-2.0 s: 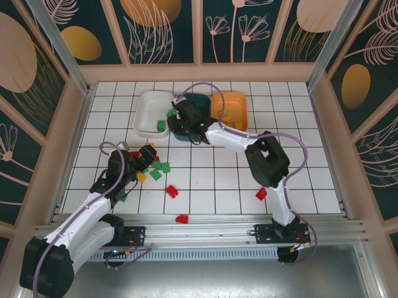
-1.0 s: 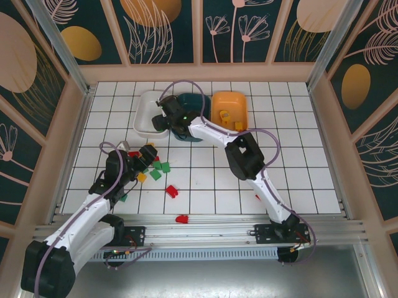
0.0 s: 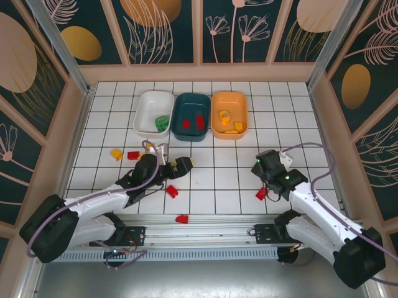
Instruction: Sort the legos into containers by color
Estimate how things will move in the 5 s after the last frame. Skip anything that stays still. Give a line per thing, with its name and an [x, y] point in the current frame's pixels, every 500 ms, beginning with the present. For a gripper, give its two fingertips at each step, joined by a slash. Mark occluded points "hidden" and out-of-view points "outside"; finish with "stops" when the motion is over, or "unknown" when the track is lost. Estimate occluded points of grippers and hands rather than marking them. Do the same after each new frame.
red lego brick: [262, 194] [262, 194] [257, 190] hidden hidden hidden [192, 120] [192, 120] [192, 120] [192, 120] hidden
robot's left gripper: [178, 165]/[192, 161] [178, 163]/[191, 159] [176, 163]/[190, 159] [152, 160]/[166, 150] [152, 171]/[164, 160] [152, 172]/[164, 161] [143, 171]/[156, 158] [134, 162]/[146, 148] [136, 162]/[148, 148] [138, 163]/[149, 150] [148, 168]/[161, 156]
robot's right gripper: [260, 167]/[274, 177] [258, 185]/[269, 194] [257, 184]/[262, 188] [220, 134]/[226, 136] [191, 115]/[197, 115] [186, 116]/[198, 115] [179, 156]/[193, 150] [162, 190]/[175, 180] [169, 189]/[174, 185] [188, 144]/[195, 142] [195, 117]/[201, 116]

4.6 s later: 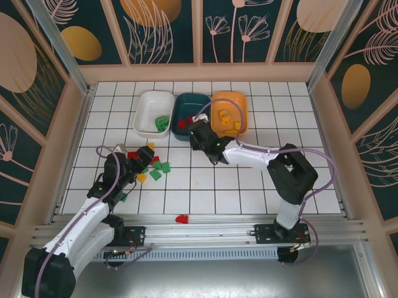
robot's left gripper: [139, 164]/[151, 150] [150, 169]/[162, 157] [143, 163]/[156, 152] [134, 159]/[148, 149] [137, 158]/[149, 149] [137, 161]/[149, 152] [140, 159]/[147, 153] [141, 156]/[147, 152] [148, 141]/[153, 137] [196, 111]/[202, 109] [223, 111]/[229, 110]
robot's right gripper: [195, 136]/[201, 135] [192, 116]/[198, 115] [187, 118]/[199, 115] [188, 126]/[201, 123] [197, 136]/[209, 134] [198, 136]/[210, 134] [200, 138]/[212, 136] [201, 137]/[212, 135] [212, 132]/[223, 132] [252, 136]/[262, 141] [256, 136]/[265, 141]

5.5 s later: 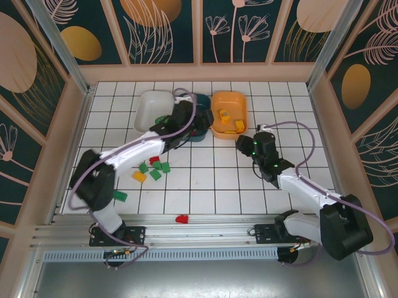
yellow lego brick: [140, 177] [140, 177] hidden hidden hidden [140, 177] hidden hidden hidden hidden [226, 127]
robot's left gripper: [197, 117]/[210, 115] [142, 157]/[158, 145] [141, 180]/[150, 167] [136, 185]/[143, 174] [135, 182]/[143, 172] [135, 182]/[141, 176] [137, 169]/[142, 164] [159, 138]/[165, 134] [201, 113]/[207, 111] [221, 114]/[229, 112] [211, 117]/[222, 115]
robot's right gripper: [242, 138]/[252, 142] [225, 142]/[237, 143] [225, 141]/[237, 142] [226, 141]/[237, 142] [225, 141]/[237, 142] [226, 140]/[237, 141] [226, 139]/[237, 140] [235, 137]/[247, 139] [248, 137]/[258, 141] stops

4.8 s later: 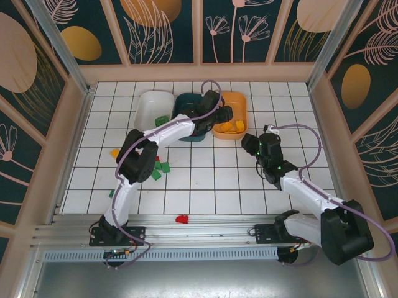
yellow lego brick: [116, 154] [116, 154] [116, 154] hidden hidden hidden hidden hidden hidden hidden [233, 127]
robot's left gripper: [219, 115]/[229, 113] [154, 120]/[167, 112] [110, 157]/[122, 140] [111, 164]/[120, 151] [113, 158]/[120, 149] [115, 160]/[119, 155] [124, 147]/[128, 143] [180, 117]/[185, 115] [223, 113]/[228, 112] [226, 120]/[232, 119] [225, 119]/[236, 118]
robot's right gripper: [247, 136]/[258, 141] [234, 139]/[245, 142] [230, 141]/[241, 143] [230, 141]/[241, 142] [229, 141]/[241, 142] [228, 141]/[239, 142] [227, 141]/[239, 143] [231, 138]/[249, 143] [242, 135]/[260, 143] stops

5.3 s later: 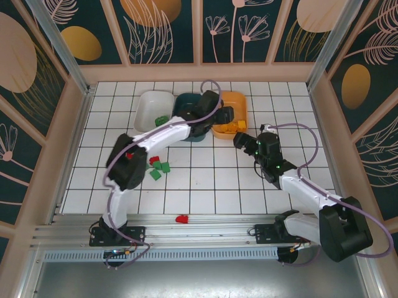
robot's left gripper: [216, 114]/[230, 113] [151, 130]/[168, 126] [140, 156]/[155, 152] [142, 150]/[156, 147] [144, 150]/[154, 148] [147, 142]/[153, 140] [202, 115]/[208, 115] [222, 118]/[228, 118] [225, 121]/[232, 121] [222, 116]/[237, 116] [174, 109]/[190, 105]
robot's right gripper: [239, 135]/[257, 142] [230, 138]/[248, 142] [227, 139]/[245, 143] [227, 140]/[245, 143] [227, 140]/[245, 143] [227, 140]/[245, 143] [245, 134]/[261, 142] [246, 135]/[261, 142] [245, 135]/[260, 142] [239, 135]/[255, 140] [210, 137]/[228, 136]

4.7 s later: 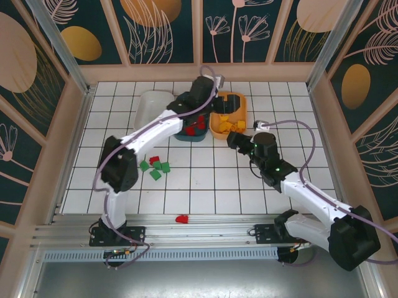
red lego brick: hidden [132, 155] [132, 155] [132, 155] [132, 155] [132, 155] [132, 154] hidden hidden [197, 122] [198, 125]
robot's left gripper: [220, 101]/[237, 101] [134, 143]/[149, 130] [130, 166]/[135, 146] [132, 161]/[134, 145] [136, 160]/[138, 146] [136, 160]/[136, 148] [136, 160]/[136, 153] [134, 142]/[137, 135] [186, 108]/[192, 104] [191, 117]/[198, 113] [187, 120]/[197, 115]
robot's right gripper: [232, 133]/[250, 137] [205, 142]/[223, 140] [208, 140]/[227, 138] [212, 140]/[231, 138] [215, 139]/[234, 138] [218, 137]/[237, 136] [222, 135]/[241, 135] [222, 136]/[240, 136] [227, 135]/[246, 136] stops

